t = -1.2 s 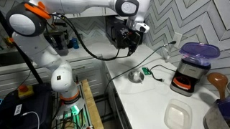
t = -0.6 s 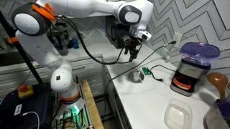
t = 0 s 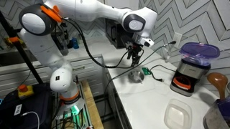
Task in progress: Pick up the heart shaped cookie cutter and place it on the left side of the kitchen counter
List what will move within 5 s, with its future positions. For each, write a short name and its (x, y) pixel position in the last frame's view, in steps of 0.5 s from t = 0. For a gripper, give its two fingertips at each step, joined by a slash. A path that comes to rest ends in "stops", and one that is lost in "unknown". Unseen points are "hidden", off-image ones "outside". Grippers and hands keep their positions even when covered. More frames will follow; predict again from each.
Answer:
orange heart-shaped cookie cutter: (183, 83) (183, 83) (183, 83) (183, 83) (183, 83) (183, 83) (183, 83) (182, 83) (180, 82) (168, 75) (155, 64)
gripper: (132, 67)/(128, 60) (147, 63)/(141, 57) (166, 70)/(156, 67) (168, 81)/(160, 79) (169, 80)/(161, 78) (173, 80)/(167, 78) (176, 79)/(168, 76) (179, 80)/(170, 77) (177, 80)/(171, 79) (165, 77)/(164, 77) (150, 67)/(149, 67)

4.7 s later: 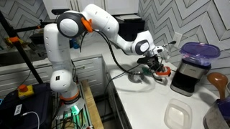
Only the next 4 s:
orange heart-shaped cookie cutter: (163, 72) (151, 60) (142, 56) (134, 53) (125, 50) (119, 50) (122, 49) (123, 50) (122, 52)
gripper: (159, 74)/(158, 74) (147, 63)/(145, 63) (135, 55)/(134, 56) (131, 55)/(130, 55) (120, 53)/(119, 53) (115, 54)/(114, 54) (120, 52)/(119, 52) (120, 53)/(119, 53) (122, 49)/(118, 51)

